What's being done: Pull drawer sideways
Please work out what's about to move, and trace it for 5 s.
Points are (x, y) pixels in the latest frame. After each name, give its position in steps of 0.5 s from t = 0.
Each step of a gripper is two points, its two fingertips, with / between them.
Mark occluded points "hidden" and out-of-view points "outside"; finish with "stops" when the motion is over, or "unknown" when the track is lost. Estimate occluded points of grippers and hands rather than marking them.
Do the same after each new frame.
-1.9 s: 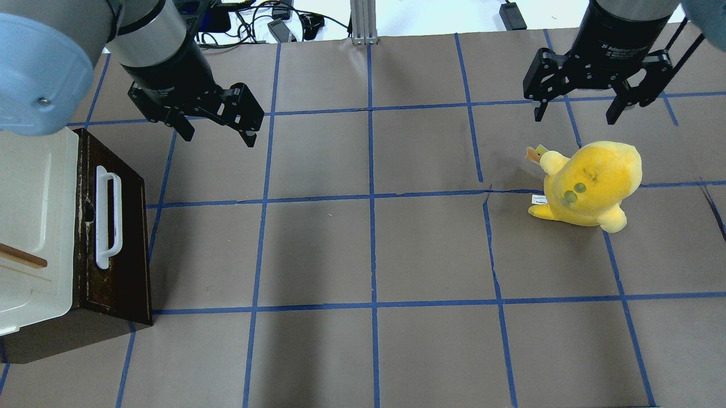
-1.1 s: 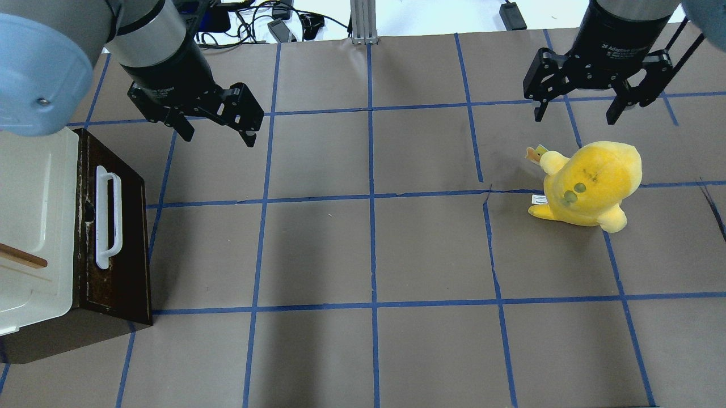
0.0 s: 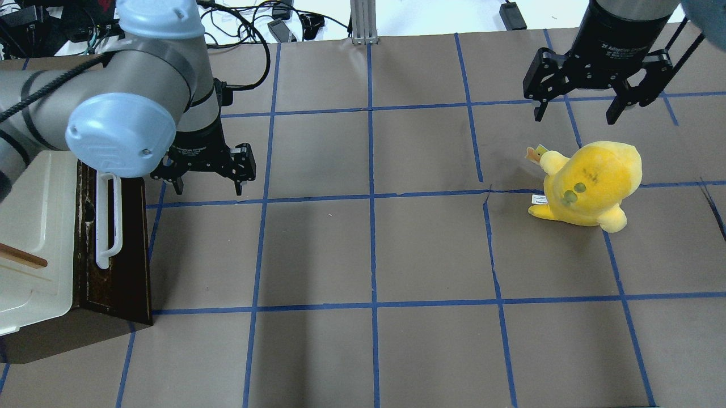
robot's left gripper: (184, 190)/(237, 190) (168, 217)/(219, 219) (138, 222)/(188, 230) (120, 204)/(164, 223) (118, 183)/(151, 212) (108, 186)/(140, 216) (101, 191)/(132, 220) (105, 202)/(121, 215) (109, 204)/(118, 212) (115, 203)/(123, 211) (119, 201)/(127, 209)

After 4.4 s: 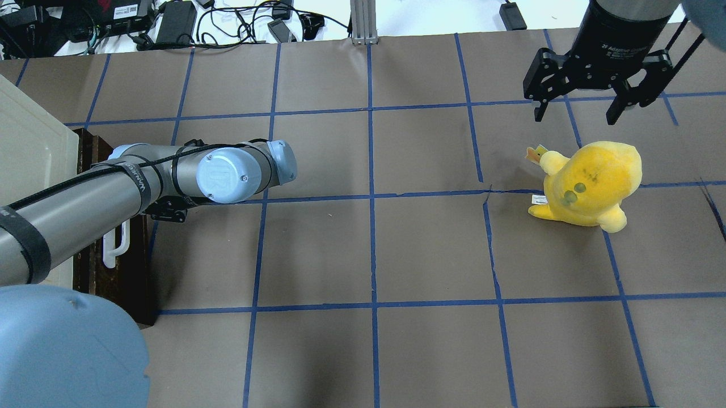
wooden drawer with white handle: (76, 228) (79, 228) (82, 227) (85, 227) (87, 227) (93, 226) (98, 225) (102, 224) (104, 224) stops
robot's left gripper: (114, 203)/(123, 211) (118, 201)/(127, 209) (122, 200)/(130, 208) (124, 199)/(133, 207) (125, 199)/(134, 207) (133, 194)/(141, 202) (139, 194)/(147, 202) (144, 192)/(152, 201) (146, 192)/(154, 201) (147, 192)/(155, 200) (152, 191)/(160, 200)

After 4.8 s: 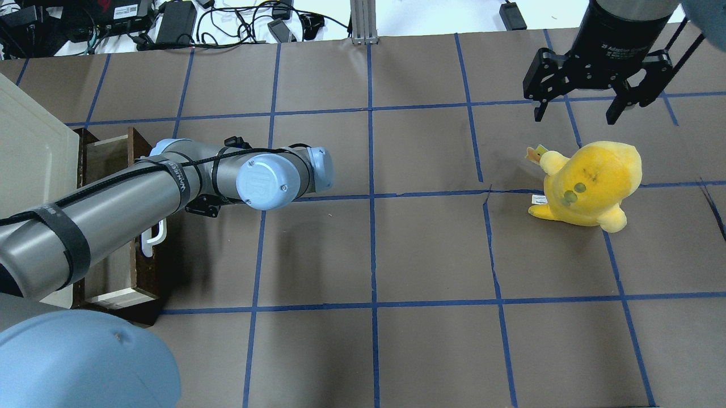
wooden drawer with white handle: (108, 223) (110, 223) (112, 223) (114, 222) (119, 222) (123, 221) stops
robot's left gripper: (150, 191)/(158, 200) (154, 190)/(161, 198) (154, 190)/(162, 198) (158, 190)/(165, 199) (164, 188)/(171, 197) (167, 187)/(175, 196) (172, 187)/(179, 196) (169, 178)/(182, 195) (164, 164)/(202, 191) (209, 165)/(260, 172) (211, 144)/(267, 140)

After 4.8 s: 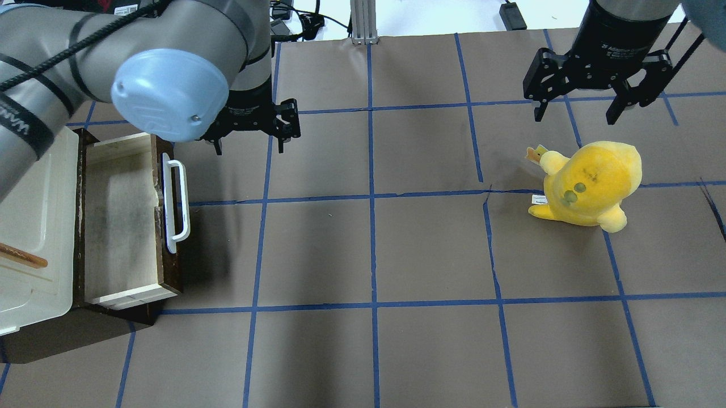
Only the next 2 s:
robot's left gripper: (222, 151)/(277, 148) (175, 130)/(234, 123) (164, 131)/(224, 125) (162, 135)/(223, 129) (161, 136)/(222, 131)

